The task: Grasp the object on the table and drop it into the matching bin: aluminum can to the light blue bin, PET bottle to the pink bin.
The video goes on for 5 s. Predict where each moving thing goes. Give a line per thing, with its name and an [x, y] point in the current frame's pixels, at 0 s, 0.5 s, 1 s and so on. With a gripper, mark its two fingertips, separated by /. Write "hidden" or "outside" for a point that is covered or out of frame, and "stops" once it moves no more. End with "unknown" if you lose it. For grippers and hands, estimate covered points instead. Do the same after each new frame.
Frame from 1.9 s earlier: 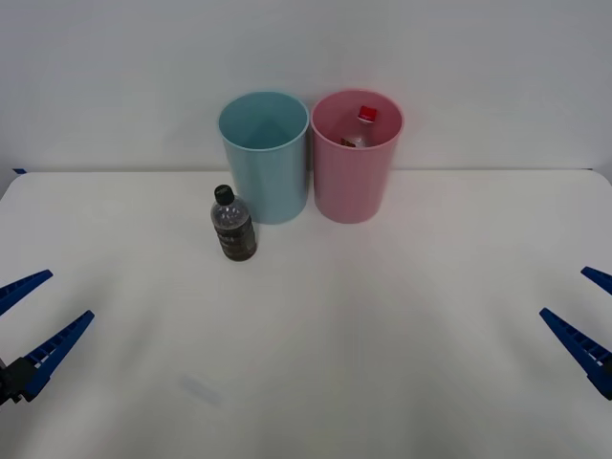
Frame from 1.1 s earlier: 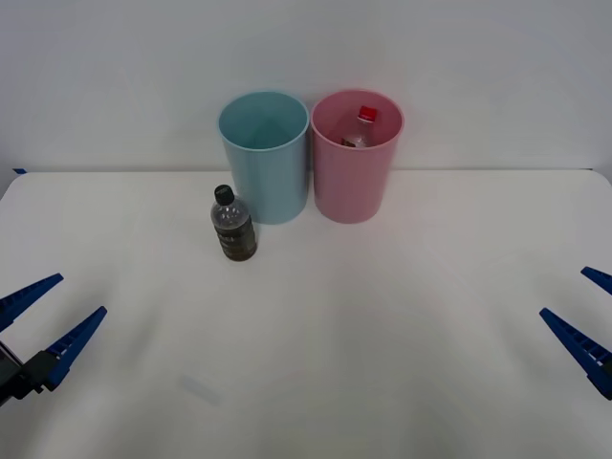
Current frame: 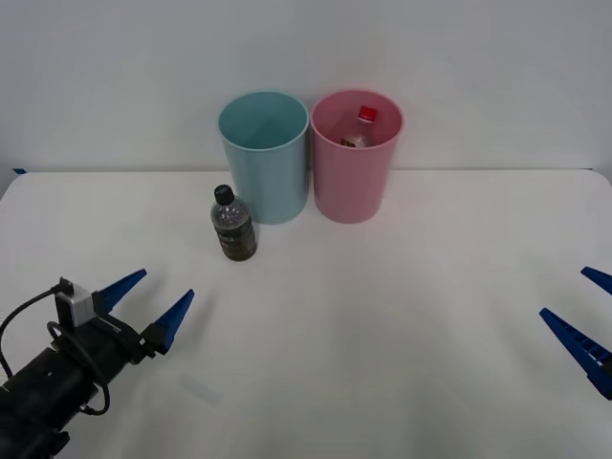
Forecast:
dark PET bottle with black cap: [233, 226] [233, 226] [233, 226] [233, 226] [233, 226] [237, 229] [219, 226] [190, 220] [168, 183] [156, 131] [212, 100]
robot's left gripper: [188, 293]/[144, 273] [215, 275]/[171, 259] [237, 251]/[194, 236] [253, 234]/[212, 220] [269, 228]/[228, 214] [260, 223]/[239, 216] [251, 222]/[241, 219] [211, 217]/[202, 214] [178, 190]/[169, 186] [172, 124]/[163, 121] [194, 65]/[184, 63]

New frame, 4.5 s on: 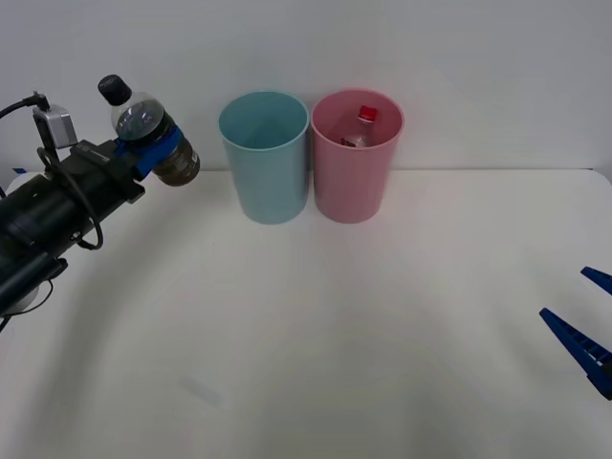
dark PET bottle with black cap: [152, 133] [208, 102] [265, 70] [320, 40] [357, 31] [365, 37] [362, 83] [366, 120] [373, 124] stops
robot's left gripper: [172, 130]/[163, 126] [191, 67]/[181, 65] [254, 44]/[245, 42] [339, 35]/[328, 33] [380, 25]/[368, 22] [387, 33]/[376, 29] [400, 43]/[371, 30] [412, 51]/[363, 30] [382, 57]/[337, 39] [311, 83]/[272, 64] [204, 125]/[168, 101]

